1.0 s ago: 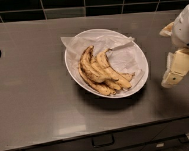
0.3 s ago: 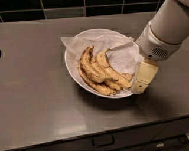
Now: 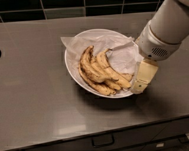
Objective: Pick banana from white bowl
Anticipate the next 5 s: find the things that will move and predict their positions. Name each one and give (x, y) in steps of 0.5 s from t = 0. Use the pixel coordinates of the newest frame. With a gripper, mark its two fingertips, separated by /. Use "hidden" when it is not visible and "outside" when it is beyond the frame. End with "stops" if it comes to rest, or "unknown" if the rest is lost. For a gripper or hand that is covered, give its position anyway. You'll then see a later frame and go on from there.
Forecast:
robot gripper: (133, 92)/(130, 45) (119, 87)/(119, 48) (107, 82)/(109, 51) (104, 83)/(107, 53) (101, 84)/(105, 55) (100, 87)/(105, 58) (97, 89)/(102, 61) (95, 88)/(102, 64) (94, 85)/(100, 67) (94, 85)/(98, 72) (94, 84)/(98, 72)

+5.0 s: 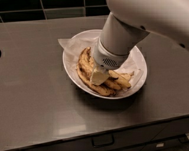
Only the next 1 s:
brown-spotted banana: (90, 69) (91, 65) (93, 62)
robot gripper: (94, 84)/(98, 72) (94, 78)/(98, 66) (95, 73)/(98, 60)

